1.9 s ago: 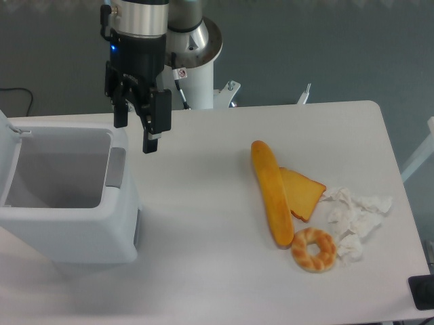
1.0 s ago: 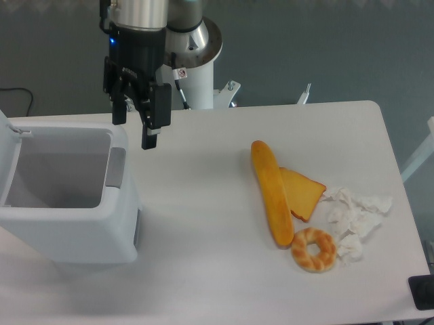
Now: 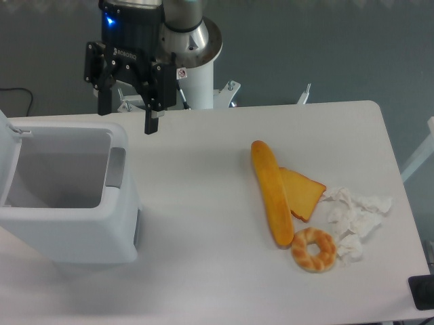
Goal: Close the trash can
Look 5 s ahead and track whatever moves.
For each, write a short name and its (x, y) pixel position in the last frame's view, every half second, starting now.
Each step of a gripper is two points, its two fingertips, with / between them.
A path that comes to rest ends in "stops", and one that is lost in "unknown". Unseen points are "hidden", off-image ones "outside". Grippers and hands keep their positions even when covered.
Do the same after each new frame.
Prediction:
gripper: (149, 131)/(106, 114) (103, 128)/(52, 106) (71, 112)/(13, 84) (29, 89)/outside outside outside outside outside outside outside outside

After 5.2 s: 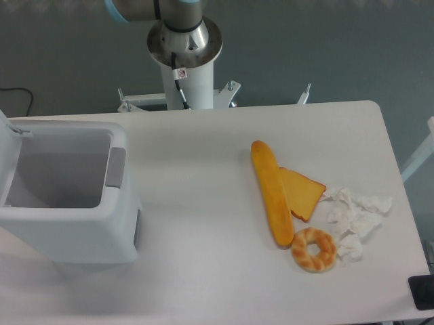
white trash can lid: (3, 153) (3, 153) (3, 153) (3, 153) (3, 153) (3, 153) (3, 153) (3, 153) (3, 152) (3, 148) (5, 143)

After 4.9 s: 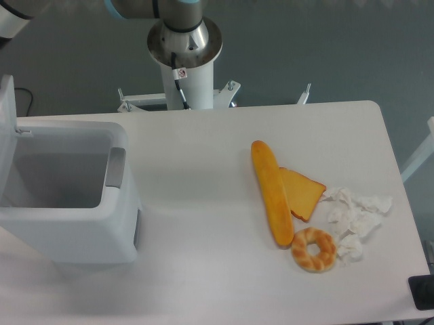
white trash can lid: (4, 142) (10, 144) (16, 146) (22, 148) (29, 152) (35, 155) (37, 156) (41, 158) (43, 159) stops
gripper: outside outside outside outside (17, 152)/outside (29, 157)/outside (38, 161)/outside (49, 163)/(2, 131) (54, 164)/(7, 132) (66, 162)/(20, 132) (66, 162)/(20, 132)

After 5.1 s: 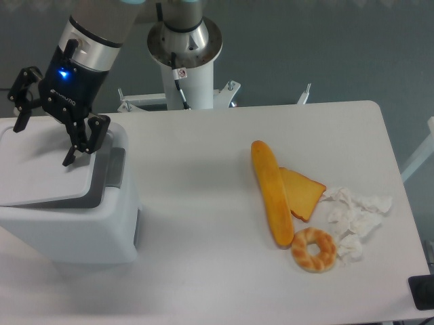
gripper: (66, 162)/(20, 132) (65, 162)/(19, 131) (67, 163)/(22, 133) (72, 165)/(27, 136) (76, 166)/(31, 138) (77, 168)/(32, 139) (77, 166)/(32, 138) (79, 166)/(34, 139) (79, 166)/(34, 139) (80, 169)/(35, 141) (81, 168)/(37, 141)

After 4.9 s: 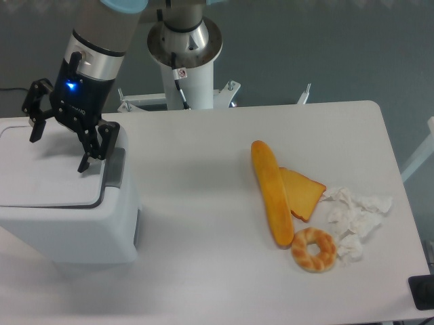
gripper: (81, 169)/(37, 141) (81, 169)/(36, 141) (82, 169)/(38, 142) (81, 169)/(37, 142) (84, 170)/(40, 143) (85, 170)/(41, 143) (88, 172)/(44, 146) (88, 172)/(44, 146) (88, 172)/(44, 146) (89, 170)/(45, 144) (90, 169)/(46, 143)

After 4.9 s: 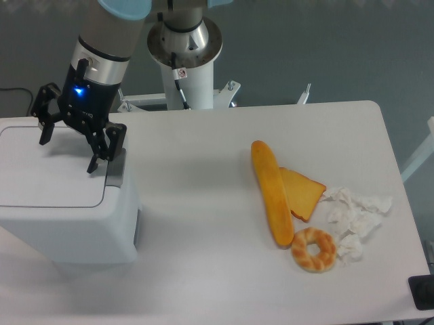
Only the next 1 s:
gripper: (90, 169)/(46, 144) (96, 162)/(49, 136) (131, 149)/(80, 128)

